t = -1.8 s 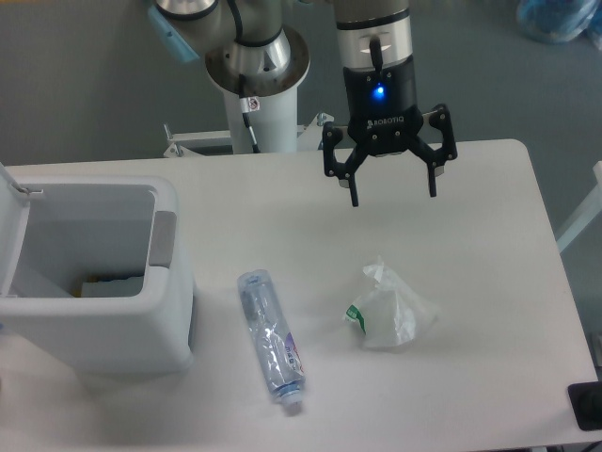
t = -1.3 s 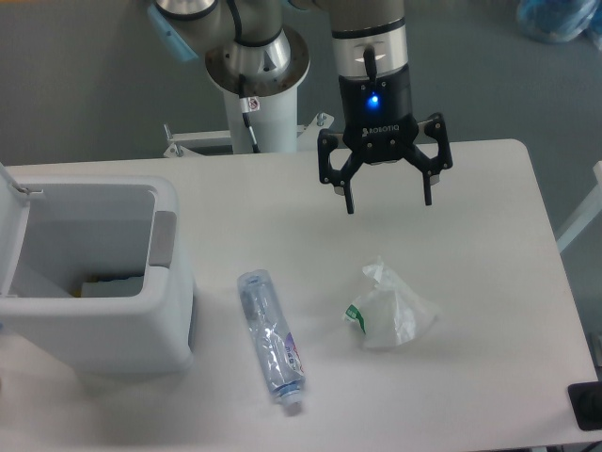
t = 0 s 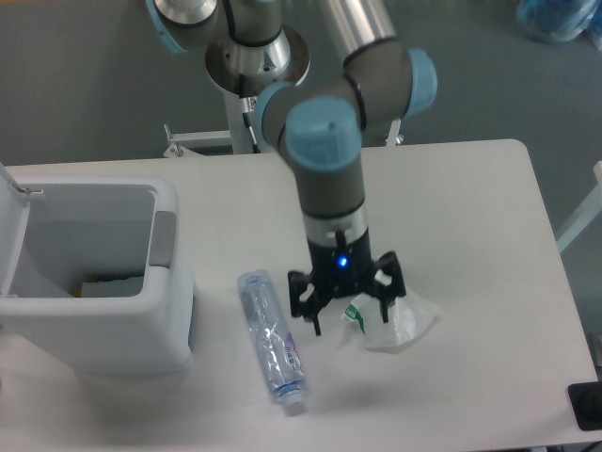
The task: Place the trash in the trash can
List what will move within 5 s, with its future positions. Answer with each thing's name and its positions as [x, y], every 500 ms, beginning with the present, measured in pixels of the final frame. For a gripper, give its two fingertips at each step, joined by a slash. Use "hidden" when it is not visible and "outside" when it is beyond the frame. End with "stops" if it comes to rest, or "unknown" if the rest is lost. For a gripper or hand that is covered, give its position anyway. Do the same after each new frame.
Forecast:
gripper: [382, 317]/[321, 329] [340, 348]/[285, 358] [320, 355]/[267, 363] [312, 353]/[259, 361] [306, 355]/[255, 362] [308, 355]/[257, 362] [304, 357]/[260, 363] [304, 358]/[262, 364] [303, 358]/[263, 364] stops

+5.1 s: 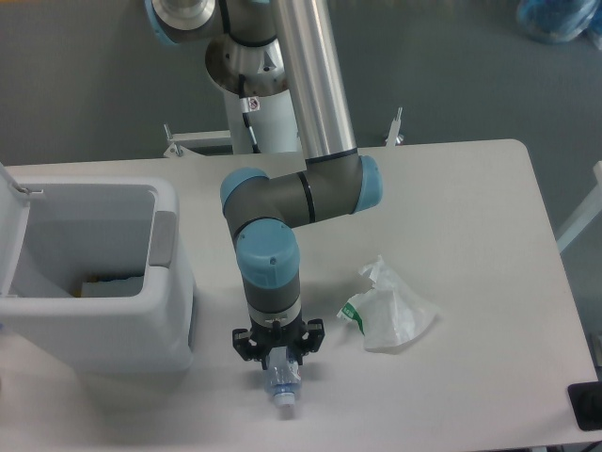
clear plastic bottle: [277, 335] [289, 348] [338, 335] [266, 295] [141, 265] [64, 274] [82, 266] [84, 287] [83, 294] stops
gripper: [299, 360]/[266, 364] [311, 370]/[274, 375] [382, 347]/[331, 360] [306, 310]/[242, 314] [200, 264]/[131, 262] [77, 287]/[18, 276] [66, 281]/[11, 269] [80, 261]/outside [271, 249]/[189, 255] [432, 239]/[366, 254] [446, 261]/[385, 271]

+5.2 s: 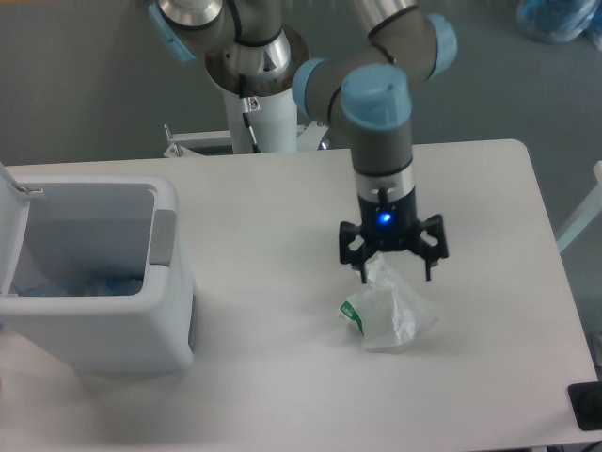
white plastic wrapper with green stripe: [390, 310] [390, 310] [390, 310] [390, 310] [391, 309] [392, 308] [388, 305] [326, 265] [187, 217] [100, 209] [79, 223]
gripper: [434, 271]/[376, 275] [382, 297]/[330, 287] [367, 303]/[320, 287] [369, 308]/[327, 294] [363, 312]/[338, 304] [351, 309]/[351, 309] [361, 309]/[361, 309] [317, 236]/[317, 236] [148, 163]/[148, 163] [10, 157]/[10, 157] outside

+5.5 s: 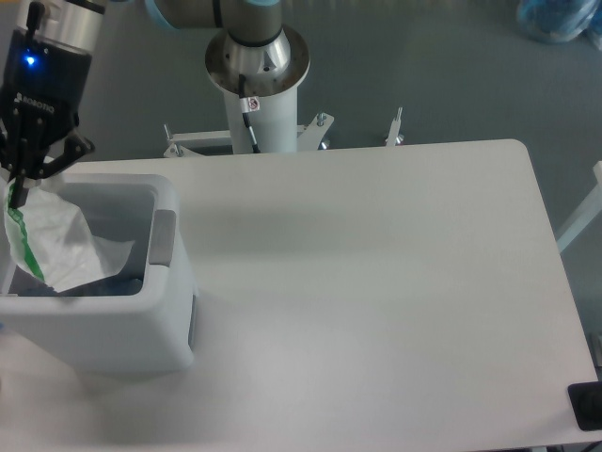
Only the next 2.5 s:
white plastic wrapper with green stripe: [58, 237] [75, 243] [91, 249] [108, 267] [118, 277] [118, 277]
gripper: [12, 204]/[11, 204] [68, 215]/outside [106, 226]/[35, 208] [141, 189]/[66, 182] [397, 183]/[324, 199] [464, 194]/[406, 193]

